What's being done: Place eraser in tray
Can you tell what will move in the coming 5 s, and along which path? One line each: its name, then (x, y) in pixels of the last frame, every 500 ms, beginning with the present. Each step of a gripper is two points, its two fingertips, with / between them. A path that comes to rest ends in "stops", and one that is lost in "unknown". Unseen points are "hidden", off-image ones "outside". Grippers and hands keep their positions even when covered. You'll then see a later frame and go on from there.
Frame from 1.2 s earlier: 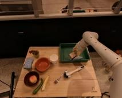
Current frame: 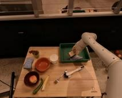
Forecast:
wooden eraser with black felt: (72, 53) (72, 53) (72, 53) (72, 52) (72, 52) (72, 52) (71, 51) stops
robot's right gripper: (74, 53)/(74, 52) (74, 52)/(73, 52) (74, 52)/(73, 51) (73, 51)/(73, 51) (73, 51)/(73, 50) (73, 51)/(73, 50) (73, 50)/(73, 50) (73, 50)/(72, 50) (73, 50)/(72, 49) (73, 50)/(72, 49) (74, 52)/(71, 48)

